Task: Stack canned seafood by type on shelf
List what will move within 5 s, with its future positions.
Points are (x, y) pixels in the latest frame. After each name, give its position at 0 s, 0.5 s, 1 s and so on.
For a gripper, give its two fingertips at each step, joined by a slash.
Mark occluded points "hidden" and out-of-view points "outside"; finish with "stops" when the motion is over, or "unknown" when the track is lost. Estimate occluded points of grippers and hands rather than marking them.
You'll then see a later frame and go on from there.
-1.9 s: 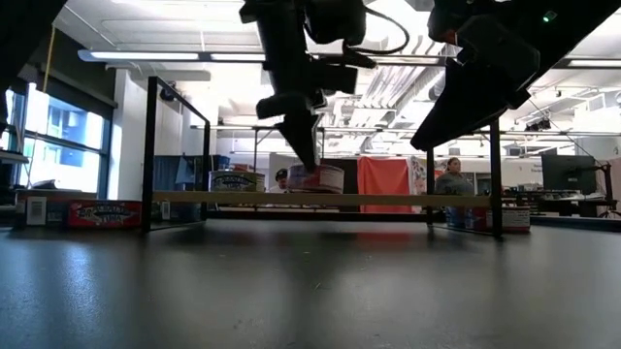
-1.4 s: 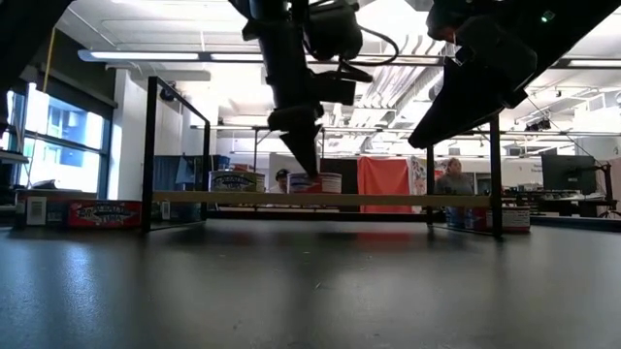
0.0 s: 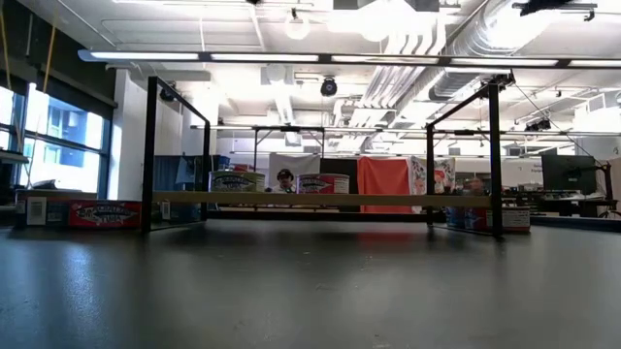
green seafood can: (237, 182) (237, 182) (237, 182) (237, 182) (237, 182) (237, 182) (237, 182) (245, 181) (254, 181) (260, 186) (264, 187)
left gripper: outside outside (117, 107)/(113, 109) (138, 112)/(132, 117) (150, 119)/(145, 123) (159, 125)/(154, 129) (176, 129)/(172, 133) (194, 139)/(190, 142) (210, 148)/(206, 150) (220, 153)/(216, 156) (223, 155)/(219, 158)
right gripper: outside outside (550, 118)/(543, 113) (507, 131)/(502, 126) (508, 137)/(502, 133) (522, 158)/(512, 153) (486, 141)/(480, 137) (469, 145)/(464, 141) (456, 149)/(452, 145) (452, 151)/(447, 148) (449, 152)/(444, 148)

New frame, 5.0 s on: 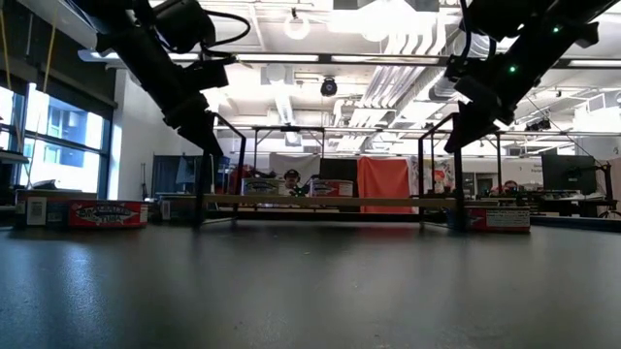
left gripper: (223, 155)/(219, 158) (224, 155)/(220, 158) (215, 159)/(218, 155) (201, 153)/(204, 149) (175, 141)/(181, 137) (188, 92)/(194, 88) (230, 97)/(234, 93) (232, 119)/(236, 115) (229, 101)/(234, 96) (228, 75)/(233, 70) (223, 51)/(227, 46)
right gripper: (449, 152)/(444, 148) (446, 157)/(441, 154) (443, 157)/(439, 154) (455, 144)/(449, 139) (484, 139)/(475, 132) (475, 110)/(467, 102) (438, 120)/(432, 115) (431, 128)/(426, 124) (428, 104)/(423, 99) (424, 73)/(419, 69) outside

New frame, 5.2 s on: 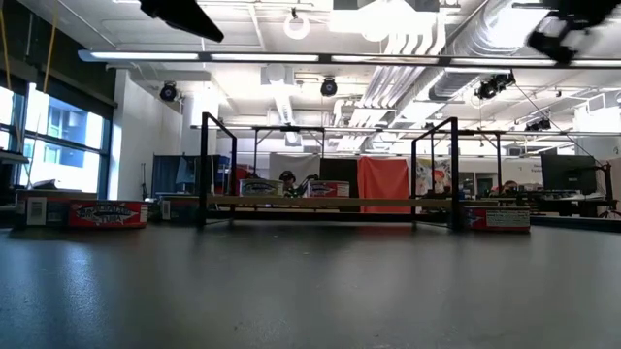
blue and pink Wild Planet can: hidden hidden (475, 222) (343, 217) (339, 216) (345, 217) (337, 216) (332, 215) (335, 214) (337, 214) (344, 214)
left gripper: (219, 42)/(223, 37) (236, 99)/(241, 94) (270, 91)/(276, 84) (281, 158)/(286, 153) (293, 219)/(299, 215) (300, 219)/(305, 215) (282, 193)/(286, 188) (287, 186)/(292, 180) (289, 182)/(295, 177) (259, 203)/(265, 197) (255, 202)/(262, 197)
right gripper: outside outside (497, 175)/(466, 148) (403, 187)/(397, 181) (390, 234)/(383, 228) (390, 230)/(383, 224) (391, 202)/(385, 196) (347, 167)/(342, 162) (364, 184)/(358, 166) (336, 184)/(330, 170) (338, 202)/(336, 189)

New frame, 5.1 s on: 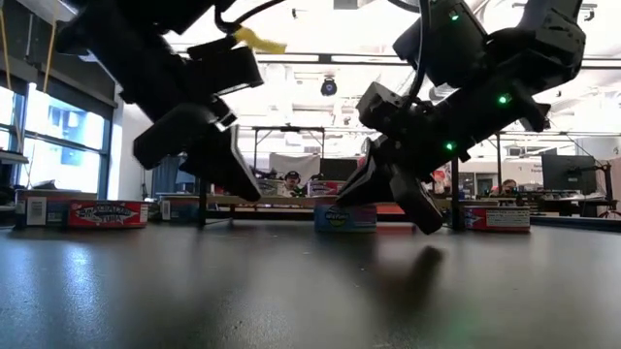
blue and pink Wild Planet can: (345, 214) (370, 209) (373, 212) (376, 215) (367, 200) (355, 181) (358, 214) (358, 214) (365, 214) (314, 208) (233, 198)
left gripper: (254, 202)/(261, 197) (231, 190)/(236, 183) (233, 188)/(238, 182) (234, 186)/(239, 181) (235, 186)/(240, 180) (235, 186)/(240, 180) (234, 187)/(239, 181) (234, 187)/(239, 181) (234, 187)/(239, 181) (231, 188)/(236, 182) (222, 185)/(228, 179)
right gripper: (339, 206)/(338, 193) (379, 194)/(375, 186) (368, 197)/(364, 190) (357, 200)/(353, 193) (356, 186)/(351, 179) (357, 167)/(351, 161) (373, 165)/(364, 160) (356, 184)/(349, 174) (364, 199)/(358, 190) (370, 198)/(365, 191) (366, 185)/(360, 179)

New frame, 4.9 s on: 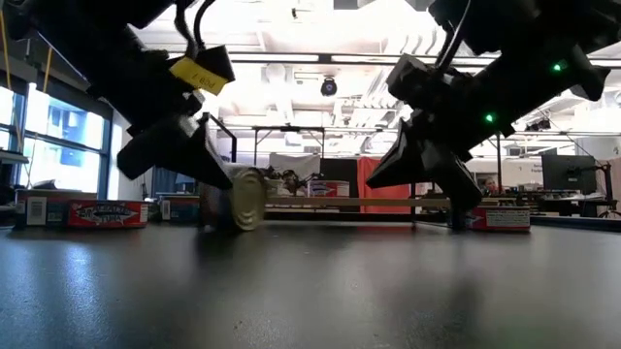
blue and pink Wild Planet can: (234, 199) (224, 197) (234, 198) (253, 197) (264, 199) (271, 200) (271, 199) (281, 199) (292, 199) (294, 191) (314, 179)
left gripper: (227, 190)/(233, 184) (188, 154)/(194, 148) (216, 176)/(223, 171) (246, 144)/(252, 138) (239, 173)/(244, 168) (238, 204)/(244, 198) (219, 215)/(225, 207) (250, 223)/(262, 211) (246, 220)/(259, 204) (271, 197)/(280, 186) (280, 166)/(285, 160)
right gripper: (372, 188)/(366, 182) (329, 166)/(323, 160) (304, 155)/(299, 149) (300, 165)/(295, 160) (279, 203)/(280, 196) (250, 206)/(265, 194) (269, 198)/(275, 192) (286, 210)/(290, 201) (289, 214)/(294, 204) (283, 200)/(287, 187) (315, 133)/(304, 125)

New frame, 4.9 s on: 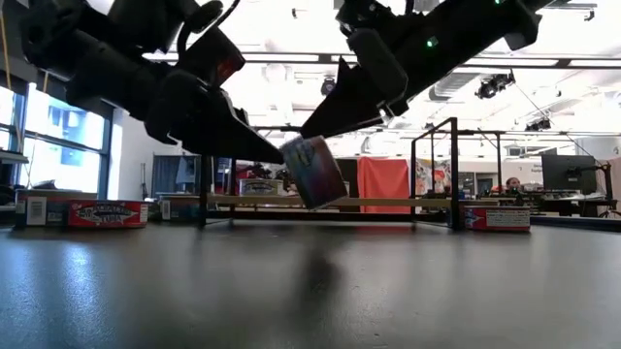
blue and pink Wild Planet can: (314, 173) (314, 198) (334, 198) (353, 198) (347, 198) (326, 198) (324, 198) (340, 196) (361, 192) (381, 187) (385, 186)
left gripper: (281, 164)/(286, 158) (278, 171)/(281, 165) (290, 166)/(295, 159) (303, 161)/(309, 153) (296, 169)/(301, 163) (282, 193)/(288, 187) (285, 209)/(291, 204) (278, 207)/(284, 202) (260, 197)/(265, 192) (241, 187)/(246, 182) (238, 185)/(243, 180)
right gripper: (306, 139)/(300, 131) (342, 117)/(315, 110) (368, 160)/(349, 152) (394, 202)/(383, 195) (370, 168)/(354, 162) (356, 163)/(344, 156) (340, 186)/(344, 180) (338, 186)/(348, 182) (359, 182)/(366, 177) (381, 178)/(384, 173) (384, 174)/(383, 168)

